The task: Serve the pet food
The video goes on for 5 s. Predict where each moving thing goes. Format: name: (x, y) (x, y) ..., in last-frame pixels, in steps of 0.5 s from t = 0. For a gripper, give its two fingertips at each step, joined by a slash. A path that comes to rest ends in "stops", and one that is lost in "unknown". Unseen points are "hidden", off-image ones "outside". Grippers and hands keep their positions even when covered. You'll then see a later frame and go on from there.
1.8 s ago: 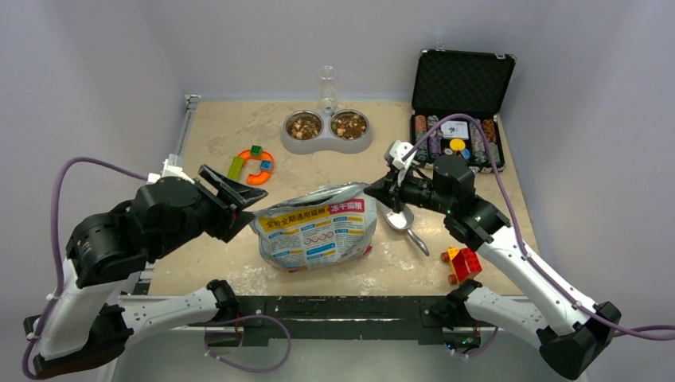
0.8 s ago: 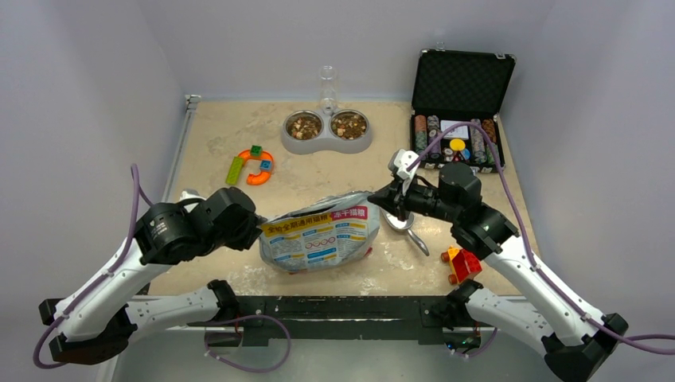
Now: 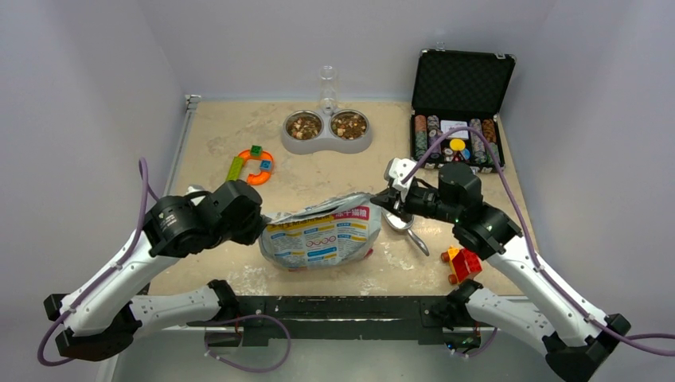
robot's left gripper: (267, 219)/(267, 219) (265, 221)/(265, 221) (267, 218)/(267, 218) (275, 219)/(278, 205) (278, 213)/(278, 213) (278, 214)/(278, 214) (290, 216)/(292, 204) (294, 212)/(294, 212) stops
robot's right gripper: (372, 198)/(372, 198) (356, 208)/(358, 192) (362, 201)/(362, 201) (353, 215)/(355, 189) (336, 218)/(336, 193) (317, 215)/(317, 210) (316, 211)/(316, 211) (315, 219)/(314, 206) (298, 216)/(297, 214) (299, 215)/(298, 204) (308, 212)/(308, 205)

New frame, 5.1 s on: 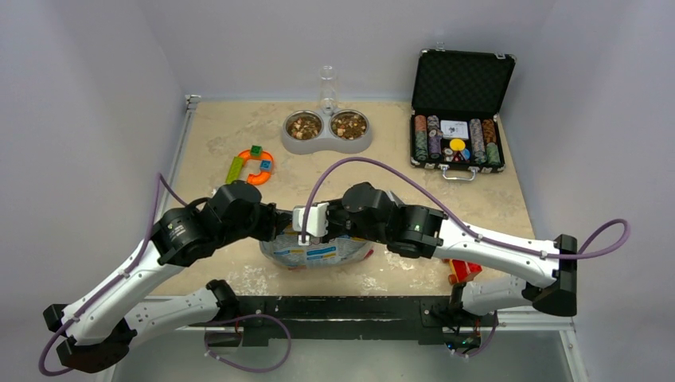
robot's left gripper: (294, 214)/(294, 214) (295, 214)/(295, 214) (294, 213)/(294, 213) (295, 212)/(295, 212) (296, 211)/(296, 211) (296, 210)/(296, 210) (302, 215)/(304, 204) (311, 206)/(311, 206) stops
robot's right gripper: (315, 209)/(315, 204) (326, 206)/(327, 200) (331, 202)/(331, 202) (344, 198)/(344, 198) (353, 193)/(353, 191) (361, 189)/(361, 188) (367, 190)/(367, 190) (368, 190)/(368, 190) (348, 207)/(348, 195) (324, 200)/(324, 200) (324, 201)/(324, 201)

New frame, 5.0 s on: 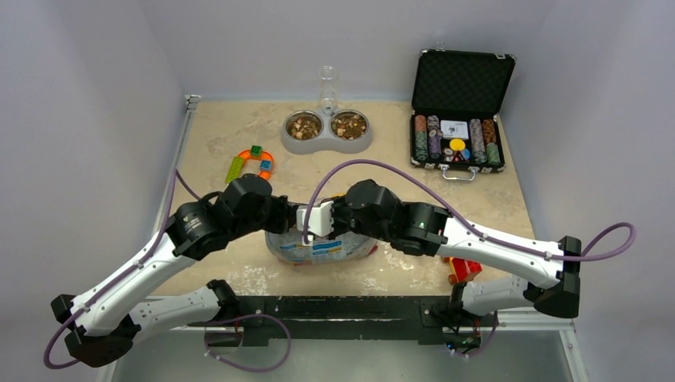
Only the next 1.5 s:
robot's left gripper: (307, 207)/(307, 207) (288, 219)/(291, 191) (238, 222)/(240, 198) (220, 195)/(238, 188)
robot's right gripper: (324, 200)/(324, 200) (336, 216)/(340, 182) (384, 201)/(404, 167) (382, 195)/(400, 170)

